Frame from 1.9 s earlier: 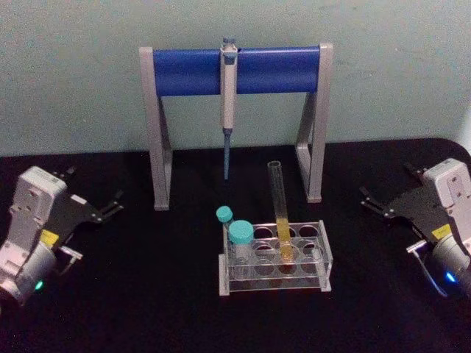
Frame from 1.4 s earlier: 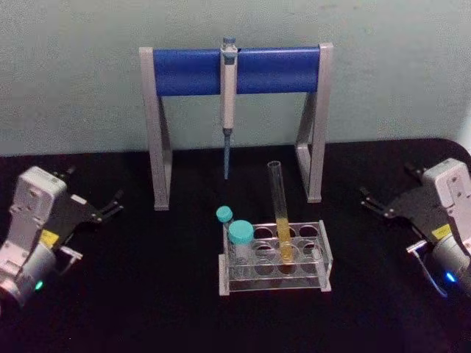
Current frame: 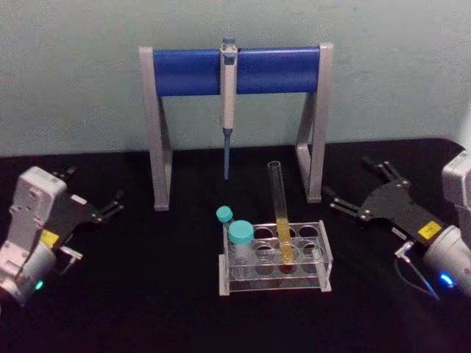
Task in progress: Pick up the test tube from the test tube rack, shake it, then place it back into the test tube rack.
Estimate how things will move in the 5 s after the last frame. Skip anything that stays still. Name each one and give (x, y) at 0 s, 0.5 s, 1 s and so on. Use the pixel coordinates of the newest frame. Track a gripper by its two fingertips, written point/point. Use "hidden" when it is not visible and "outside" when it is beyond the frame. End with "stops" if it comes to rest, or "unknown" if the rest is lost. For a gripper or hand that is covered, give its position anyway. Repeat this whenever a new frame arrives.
glass test tube with yellow liquid: (280, 213) (280, 213) (280, 213) (280, 213) (280, 213) (280, 213) (281, 213) (282, 212) (283, 211) (284, 206) (289, 190)
robot's right gripper: (327, 188)/(365, 159) (290, 199)/(323, 168) (272, 197)/(302, 167) (261, 197)/(290, 167) (263, 197)/(292, 169) (263, 197)/(293, 169) (265, 194)/(289, 170) (272, 187)/(283, 177) (275, 186)/(282, 179) (275, 182)/(282, 175) (282, 163)/(289, 155)

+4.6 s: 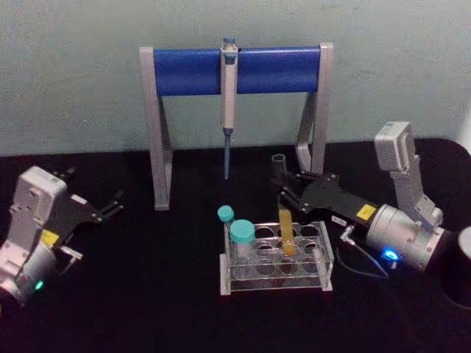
glass test tube with yellow liquid: (284, 205) (291, 186) (297, 167) (295, 161) (301, 172) (324, 164) (310, 147) (301, 153) (331, 163) (304, 148) (291, 163)
robot's right gripper: (275, 180)/(283, 173) (286, 156)/(293, 149) (304, 131)/(312, 124) (290, 134)/(298, 127) (290, 157)/(297, 148) (329, 142)/(338, 134) (304, 118)/(312, 111) (290, 136)/(296, 128) (326, 138)/(334, 131) (302, 117)/(310, 110) (288, 136)/(295, 129)

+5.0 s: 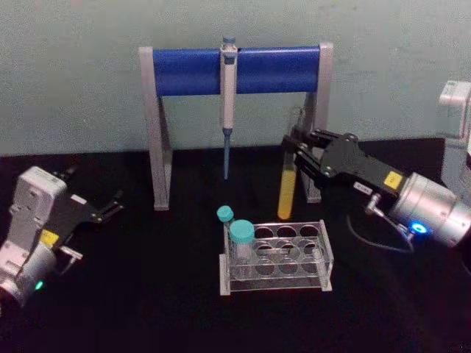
glass test tube with yellow liquid: (291, 163) (305, 162) (300, 168) (295, 178) (289, 188) (288, 199) (286, 206) (285, 211) (283, 214) stops
robot's right gripper: (288, 136)/(295, 129) (304, 135)/(311, 128) (296, 142)/(303, 134) (291, 151)/(298, 144) (286, 163)/(292, 155) (283, 173)/(289, 165) (281, 182)/(286, 174) (278, 187)/(284, 180) (277, 190)/(282, 182) stops

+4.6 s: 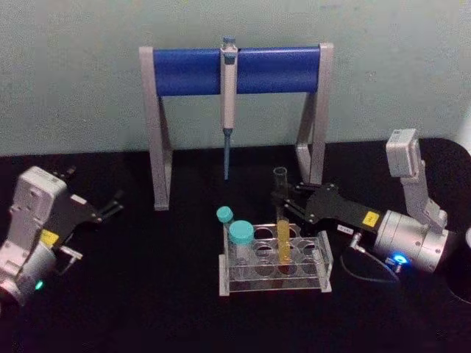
robot's right gripper: (276, 193)/(281, 185) (276, 193)/(281, 185) (276, 193)/(281, 185) (272, 196)/(283, 181) (267, 204)/(288, 175) (266, 205)/(289, 174) (266, 205)/(289, 174) (273, 190)/(299, 158) (324, 142)/(364, 120) (346, 179)/(388, 166) (343, 192)/(384, 180)

